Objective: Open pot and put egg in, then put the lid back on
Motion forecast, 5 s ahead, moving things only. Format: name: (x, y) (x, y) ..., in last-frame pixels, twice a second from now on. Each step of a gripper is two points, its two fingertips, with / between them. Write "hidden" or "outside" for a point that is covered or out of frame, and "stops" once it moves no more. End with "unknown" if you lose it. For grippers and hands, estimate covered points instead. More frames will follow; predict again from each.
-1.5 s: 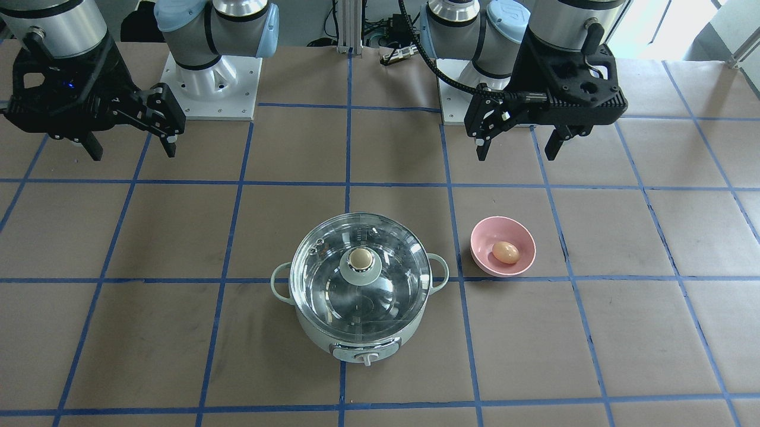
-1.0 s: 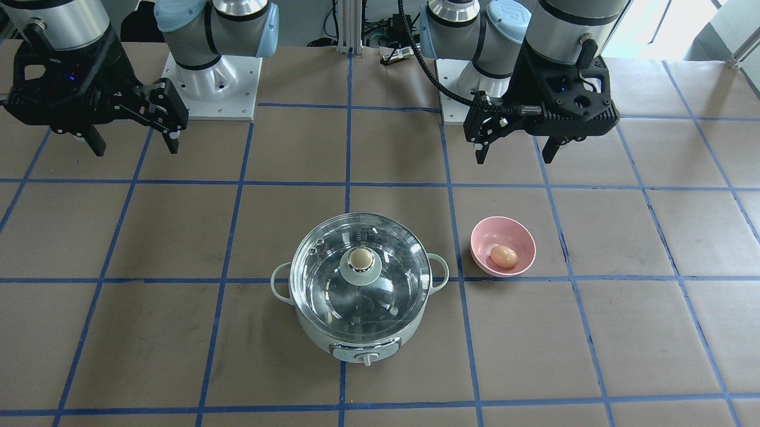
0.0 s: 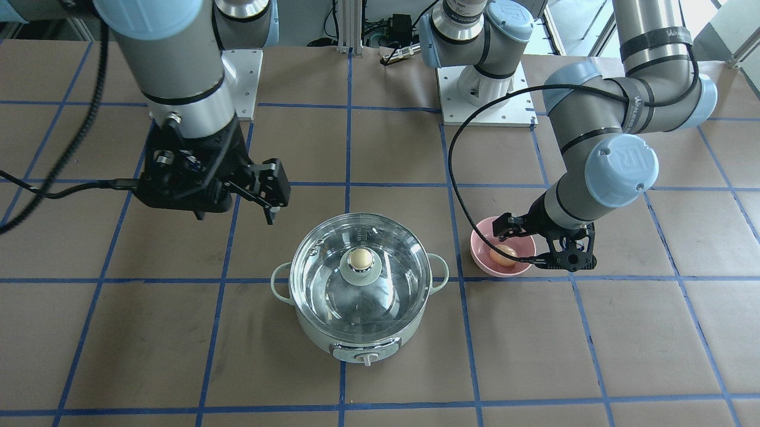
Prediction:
glass pot lid with knob: (361, 275) (361, 275) (361, 275) (361, 275) (342, 271) (301, 262) (260, 253) (173, 226) (114, 207) stops
brown egg: (503, 255) (503, 255) (503, 255) (503, 255) (504, 253) (505, 247) (507, 242) (473, 241) (431, 247) (400, 259) (368, 271)
robot's left gripper: (544, 236)/(501, 236) (525, 242)/(487, 241) (518, 245)/(483, 245) (514, 247)/(481, 247) (508, 249)/(486, 249) (509, 249)/(489, 249) (514, 239)/(493, 239) (491, 231)/(466, 231) (421, 245)/(396, 246) (371, 263)/(348, 265) (368, 268)/(346, 270)
robot's right gripper: (263, 217)/(198, 212) (349, 257)/(292, 250) (378, 260)/(326, 255) (382, 263)/(333, 259) (378, 267)/(339, 264) (371, 264)/(343, 263) (309, 245)/(276, 245) (161, 203)/(122, 203) (119, 182)/(79, 181) (124, 182)/(85, 181) (126, 181)/(87, 180)

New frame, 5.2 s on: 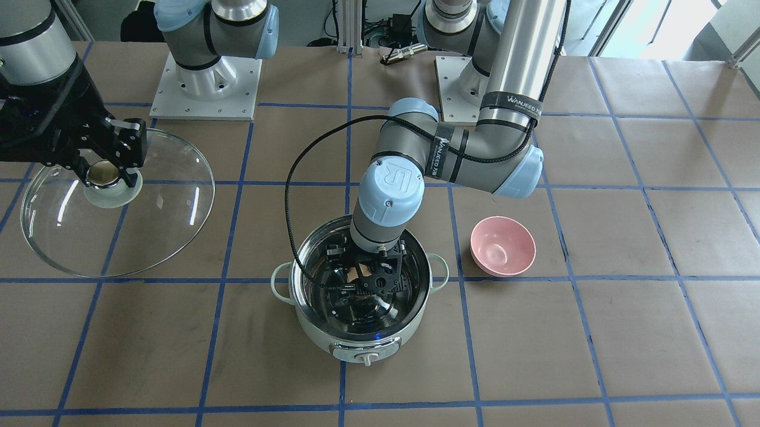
glass pot lid with knob: (118, 202) (159, 211) (201, 220) (241, 230) (279, 241) (317, 250) (354, 257) (358, 264) (360, 269) stops
robot's left gripper: (369, 268)/(345, 270) (381, 253)/(334, 256) (398, 192)/(347, 193) (418, 133)/(364, 133) (492, 140)/(436, 137) (536, 146)/(479, 143) (526, 155)/(469, 149) stops
robot's right gripper: (126, 181)/(88, 180) (128, 181)/(90, 180) (163, 185)/(127, 184) (252, 212)/(219, 211) (278, 219)/(246, 218) (334, 236)/(304, 234) (365, 242)/(337, 240) (370, 250)/(342, 248) (370, 254)/(343, 253) (371, 258)/(343, 256) (371, 260)/(344, 259)

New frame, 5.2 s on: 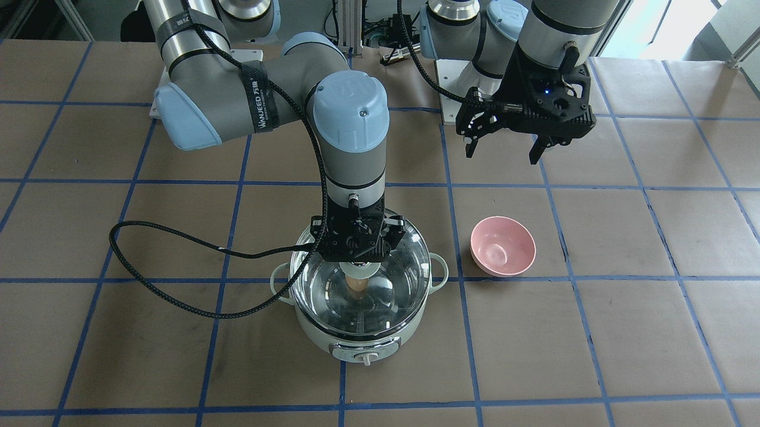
brown egg: (357, 281) (344, 282) (331, 282) (321, 282) stops
robot's right gripper: (371, 260)/(344, 260) (370, 263)/(342, 263) (370, 264)/(342, 264) (371, 264)/(343, 264) (373, 267)/(345, 268) (372, 267)/(344, 267) (371, 266)/(344, 266) (371, 266)/(343, 267) (377, 256)/(331, 257) (312, 210)/(251, 208) (196, 186)/(130, 177)

